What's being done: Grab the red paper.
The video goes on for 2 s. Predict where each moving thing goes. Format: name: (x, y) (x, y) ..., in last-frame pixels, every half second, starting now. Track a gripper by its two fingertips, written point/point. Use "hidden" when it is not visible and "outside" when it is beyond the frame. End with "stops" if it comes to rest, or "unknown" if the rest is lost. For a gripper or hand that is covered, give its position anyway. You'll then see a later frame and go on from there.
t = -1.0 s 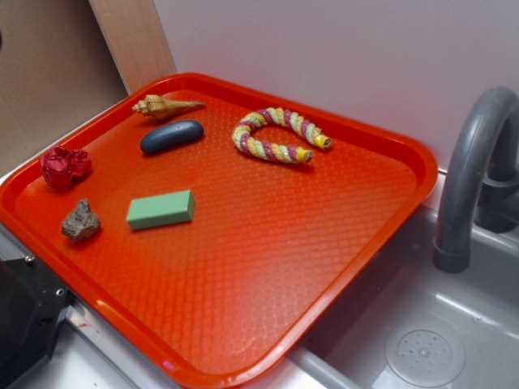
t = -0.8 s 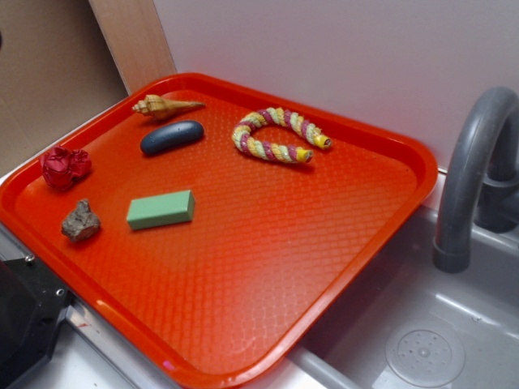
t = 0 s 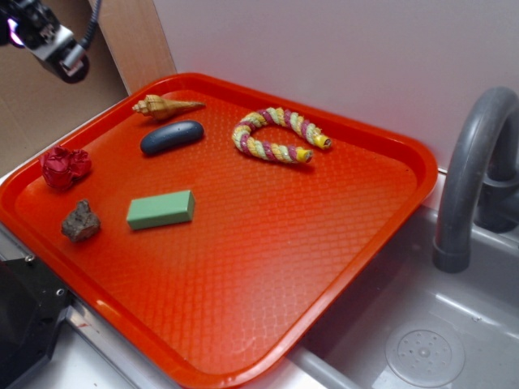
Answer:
crumpled red paper: (65, 168) (65, 168) (65, 168) (58, 173) (51, 169)
robot's right gripper: (28, 35)/(69, 60) (43, 90)/(79, 124) (48, 130)/(77, 165) (54, 159)/(76, 186) (70, 127)/(93, 153)

